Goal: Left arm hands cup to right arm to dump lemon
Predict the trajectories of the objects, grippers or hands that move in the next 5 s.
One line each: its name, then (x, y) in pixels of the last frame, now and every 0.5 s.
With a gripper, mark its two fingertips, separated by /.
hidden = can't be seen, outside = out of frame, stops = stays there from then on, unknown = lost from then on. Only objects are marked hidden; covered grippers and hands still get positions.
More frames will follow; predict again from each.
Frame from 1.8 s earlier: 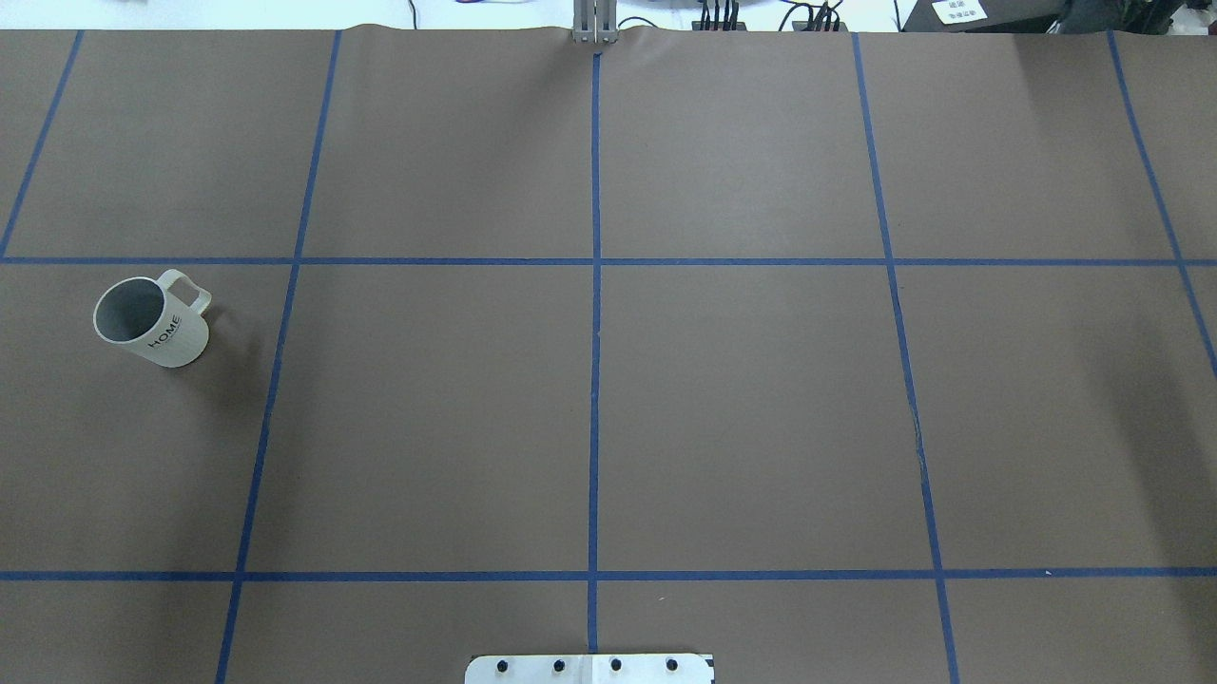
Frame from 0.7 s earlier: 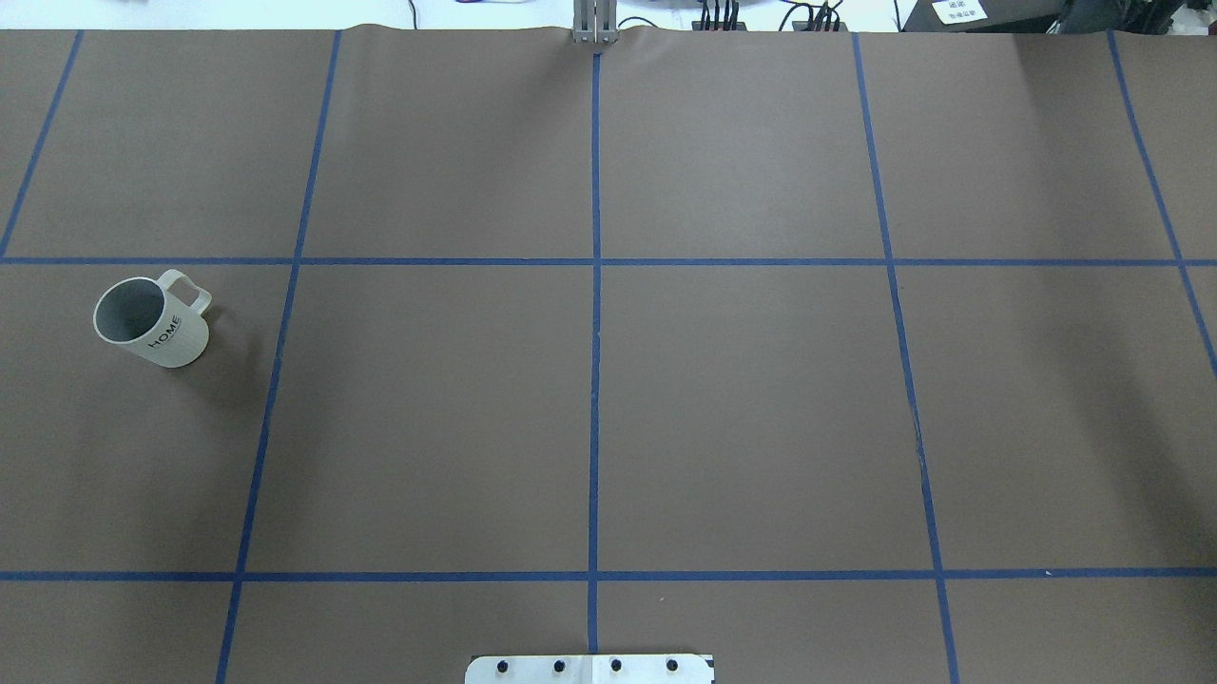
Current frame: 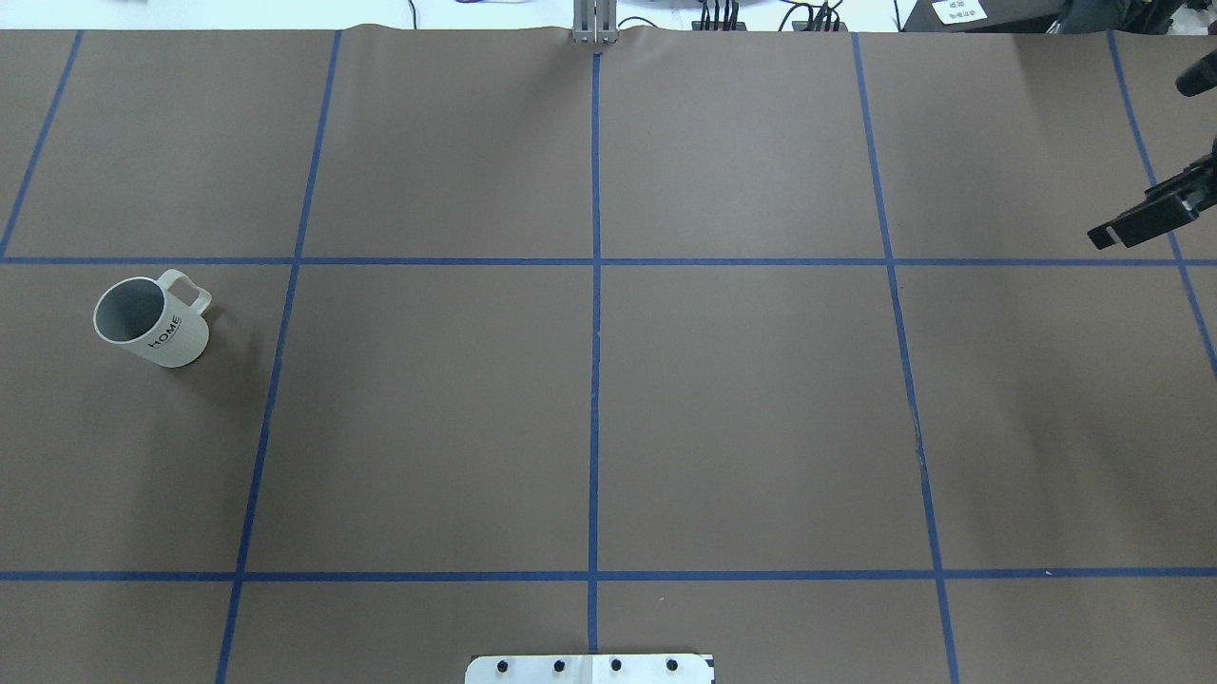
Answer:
white mug: (154, 319) (154, 319) (154, 319) (154, 319) (154, 321) (188, 277) (230, 224) (333, 144) (449, 112) (551, 149) (601, 183)
robot's left gripper: outside outside/(43, 288) (21, 298)/(93, 307) (50, 305)/(115, 314) (91, 313)/(96, 314) (97, 309)/(100, 310) (145, 249)/(147, 248) (265, 142)/(267, 140) (400, 116)/(401, 113) (503, 161)/(505, 158) (549, 195)/(551, 193)
robot's right gripper: (1089, 240)/(1141, 202) (988, 250)/(1044, 214) (965, 254)/(1021, 218) (963, 255)/(1020, 219) (962, 255)/(1019, 218) (945, 243)/(998, 203) (871, 227)/(922, 179) (752, 205)/(802, 149) (644, 218)/(700, 154) (597, 245)/(659, 181) (593, 247)/(656, 185)

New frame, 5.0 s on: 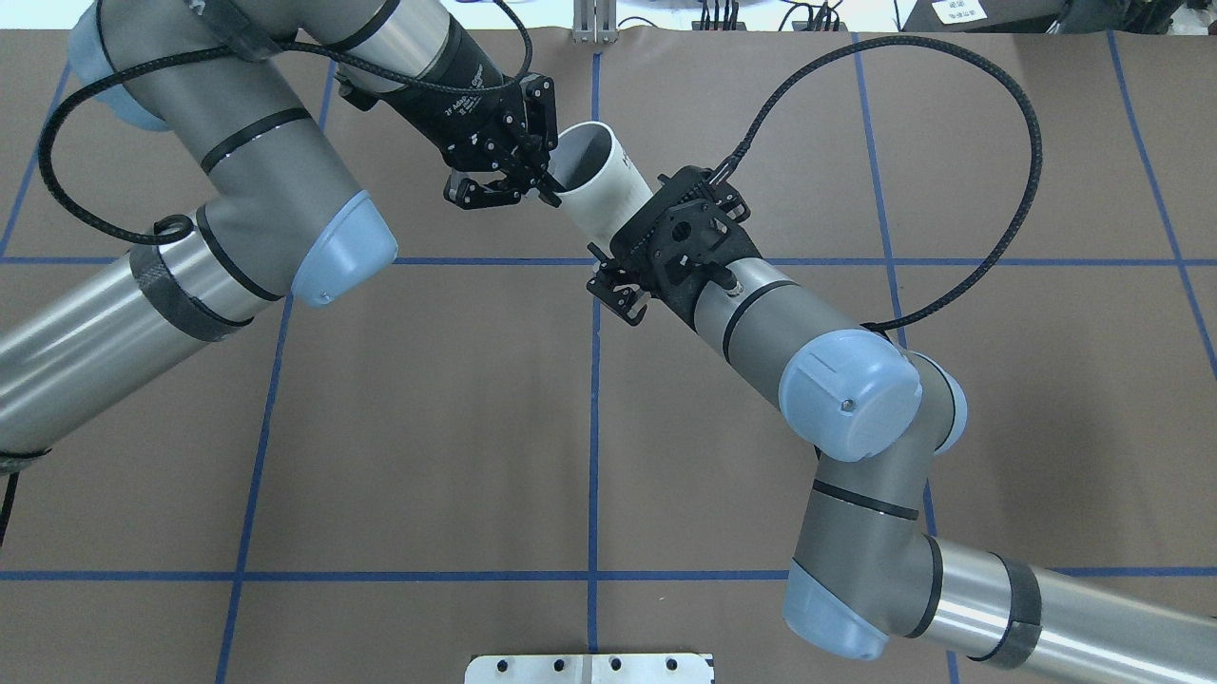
white mug: (603, 184) (613, 193) (619, 201) (624, 210) (630, 211) (683, 183) (794, 138) (922, 89) hidden hidden hidden
robot's left gripper: (550, 196)/(552, 194) (569, 213)/(570, 211) (578, 225)/(580, 222) (574, 233)/(586, 217) (465, 173)/(526, 102) (321, 146)/(391, 94) (192, 179)/(262, 172) (4, 159)/(71, 186) outside/(31, 192) stops
robot's right gripper: (593, 247)/(656, 185) (592, 249)/(656, 187) (591, 249)/(655, 186) (598, 250)/(654, 195) (608, 249)/(663, 194) (647, 232)/(708, 188) (733, 171)/(795, 135) (878, 133)/(944, 103) (1038, 177)/(1104, 153) (1182, 254)/outside outside

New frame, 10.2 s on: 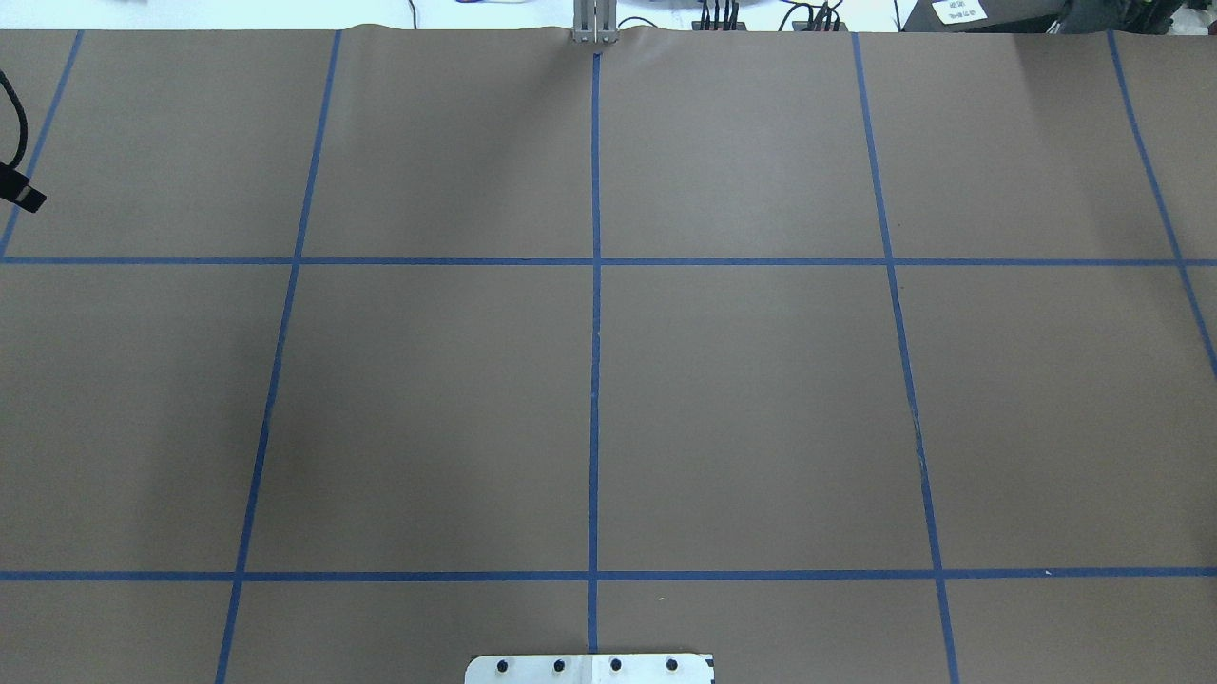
white mug: hidden hidden hidden (1215, 304) (1145, 226) (967, 184) (807, 173) (690, 173) (615, 183) (583, 195) (572, 203)
robot's left gripper: outside/(24, 206) outside/(20, 213) outside/(15, 222) outside/(15, 222) outside/(16, 223) outside/(28, 218) (34, 192)/(109, 198) (154, 170)/(227, 145) (287, 157)/(357, 112) (407, 160)/(474, 109) (442, 178)/(508, 128)
robot's right gripper: outside outside outside outside (1122, 250)/(1140, 246) (920, 192)/(954, 192) (763, 197)/(811, 187) (660, 196)/(715, 170) (591, 197)/(646, 166) (556, 217)/(612, 186) (542, 225)/(600, 194)

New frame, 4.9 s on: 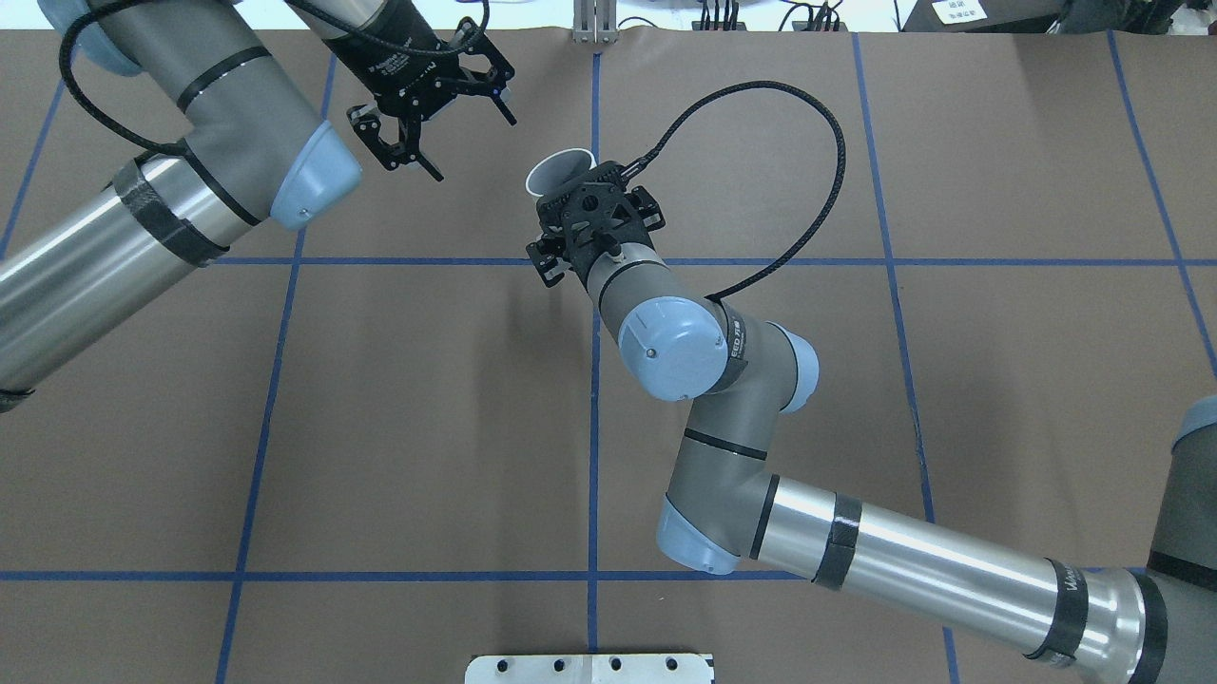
robot's left gripper: (435, 171)/(502, 120) (467, 198)/(524, 158) (499, 211)/(527, 192) (500, 212)/(528, 193) (502, 212)/(529, 194) (507, 213)/(531, 196) (513, 219)/(537, 204) (518, 224)/(539, 210) (527, 221)/(530, 219) stops
robot's right gripper: (544, 225)/(602, 194) (539, 223)/(597, 192) (539, 222)/(597, 191) (537, 228)/(595, 197) (538, 235)/(597, 204) (541, 238)/(599, 205) (545, 243)/(600, 208) (543, 242)/(599, 207) (544, 244)/(599, 209) (549, 251)/(612, 211) (548, 261)/(613, 221)

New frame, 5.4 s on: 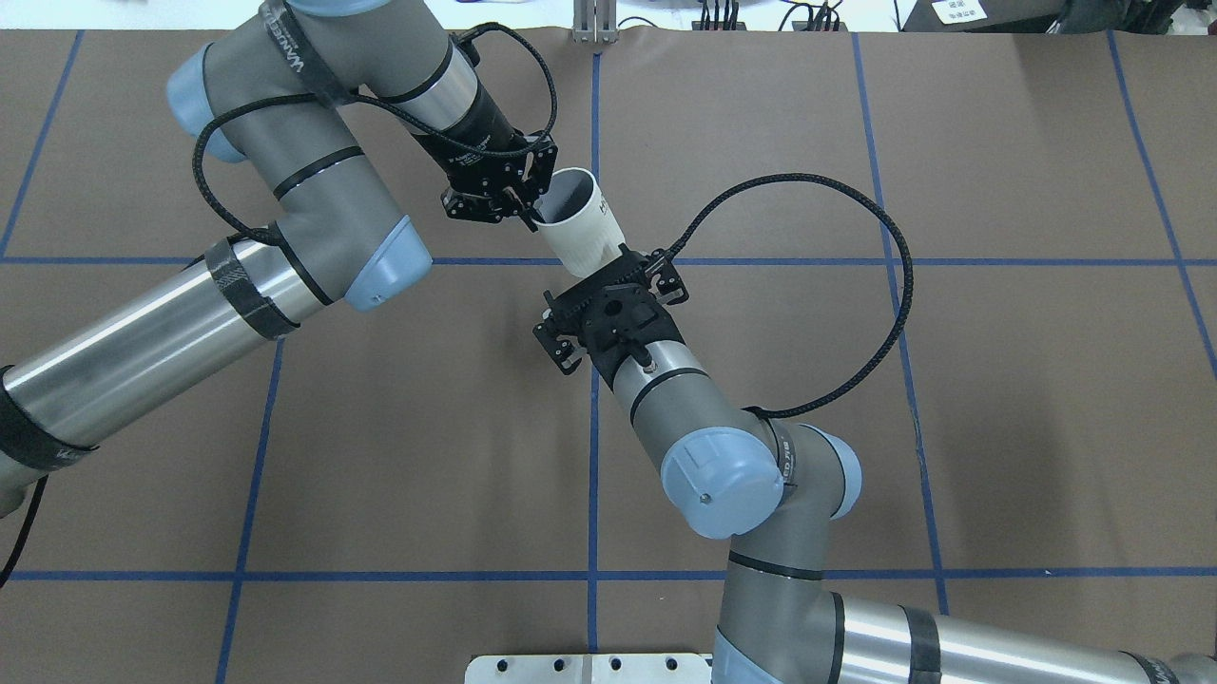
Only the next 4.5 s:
white mug: (580, 224) (578, 224) (566, 202) (504, 201) (376, 237) (266, 282) (196, 323) (183, 333) stops
robot's left gripper: (531, 224)/(533, 222) (529, 224)/(531, 223) (520, 207)/(523, 205) (475, 196)/(477, 195) (326, 230)/(329, 230) (185, 286)/(188, 286) (132, 321)/(135, 322) (120, 323)/(139, 325) (47, 290)/(113, 299) outside
robot's right gripper: (549, 295)/(617, 251) (568, 282)/(636, 234) (640, 220)/(708, 177) (751, 186)/(819, 154) (888, 183)/(958, 160) (1062, 177)/(1130, 146) (1156, 177)/outside (1181, 185)/outside outside outside

